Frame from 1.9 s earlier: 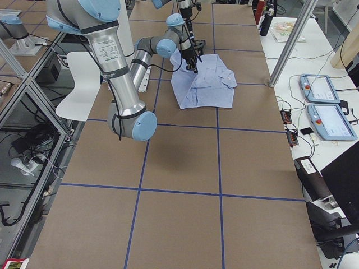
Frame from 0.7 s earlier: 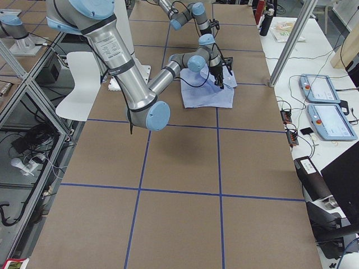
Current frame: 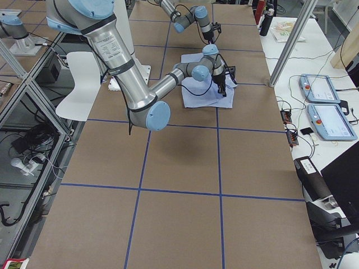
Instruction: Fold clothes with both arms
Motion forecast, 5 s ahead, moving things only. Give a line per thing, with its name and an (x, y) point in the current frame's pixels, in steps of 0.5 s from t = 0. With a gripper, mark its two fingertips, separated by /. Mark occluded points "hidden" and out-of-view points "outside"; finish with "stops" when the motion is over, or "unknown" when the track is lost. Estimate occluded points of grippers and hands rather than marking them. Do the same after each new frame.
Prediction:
robot's left gripper: (214, 52)/(214, 52) (214, 51)/(214, 51) (214, 45)/(213, 49) (204, 41)/(203, 44) (190, 50)/(189, 53) (185, 54)/(185, 58) stops
robot's right gripper: (225, 96)/(225, 96) (224, 97)/(224, 97) (226, 89)/(225, 95) (226, 88)/(226, 99) (225, 89)/(225, 101) stops

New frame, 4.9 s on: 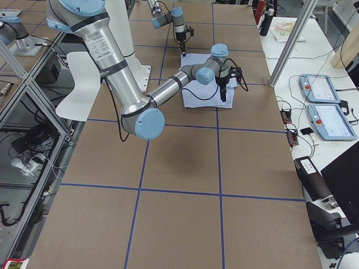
light blue shirt: (208, 81) (208, 80) (207, 80) (207, 79) (208, 76) (213, 73) (217, 69) (219, 68) stops
robot's left gripper: (184, 57)/(184, 57) (185, 56)/(185, 56) (185, 56)/(185, 56) (188, 54)/(188, 54) (196, 48)/(196, 48) (214, 47)/(214, 47) (230, 46)/(230, 46) (238, 43)/(238, 45) (236, 35)/(234, 40) stops
robot's right gripper: (224, 90)/(224, 101) (224, 90)/(224, 101) (224, 90)/(224, 101) (224, 90)/(224, 101) (223, 90)/(223, 101) (223, 89)/(223, 100) (223, 90)/(223, 101) (222, 87)/(221, 98) (211, 78)/(208, 89) (202, 83)/(199, 91) (200, 85)/(197, 91)

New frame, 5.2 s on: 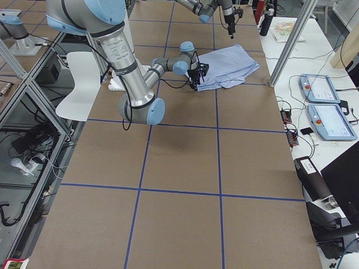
light blue shirt: (220, 68) (220, 68) (220, 68) (220, 68) (217, 70) (214, 71) stops
robot's left gripper: (234, 34)/(232, 39) (234, 34)/(232, 39) (233, 34)/(231, 39) (233, 34)/(231, 39) (233, 34)/(231, 39) (230, 35)/(229, 40) (211, 41)/(210, 44) (192, 45)/(192, 47) (182, 51)/(183, 55) (174, 56)/(175, 61) (169, 61)/(169, 64)
robot's right gripper: (199, 85)/(196, 91) (198, 86)/(196, 91) (198, 87)/(196, 90) (197, 88)/(197, 88) (192, 86)/(192, 87) (178, 81)/(178, 81) stops

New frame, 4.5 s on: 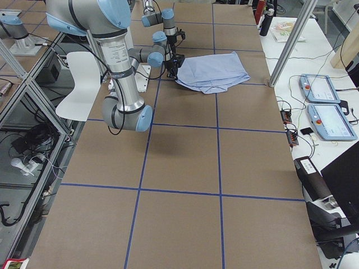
light blue shirt: (211, 72) (211, 72) (211, 72) (211, 72) (211, 72) (211, 72) (205, 73) (200, 74) stops
robot's left gripper: (173, 57)/(174, 61) (169, 61)/(169, 64) (168, 61)/(169, 65) (168, 62)/(169, 64) (168, 63)/(168, 64) (168, 62)/(168, 62) (165, 56)/(165, 56) (160, 44)/(160, 44) (168, 41)/(168, 41) (189, 40)/(189, 40) (205, 44)/(205, 44)
robot's right gripper: (177, 80)/(176, 80) (177, 80)/(177, 80) (177, 80)/(177, 80) (177, 80)/(177, 80) (177, 80)/(177, 80) (178, 79)/(178, 79) (172, 73)/(172, 74) (162, 66)/(162, 67) (172, 66)/(172, 66) (192, 66)/(192, 66) (211, 71)/(211, 71)

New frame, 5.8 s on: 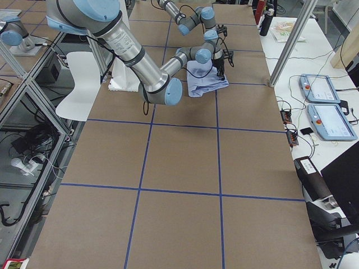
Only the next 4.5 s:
robot's left gripper: (217, 56)/(217, 56) (219, 56)/(219, 56) (222, 43)/(221, 47) (225, 19)/(221, 26) outside outside outside outside stops
robot's right gripper: (223, 80)/(223, 80) (225, 80)/(224, 82) (231, 70)/(230, 77) (232, 79)/(234, 89) (220, 114)/(226, 127) (195, 153)/(200, 170) (182, 165)/(185, 183) (182, 168)/(184, 187) stops

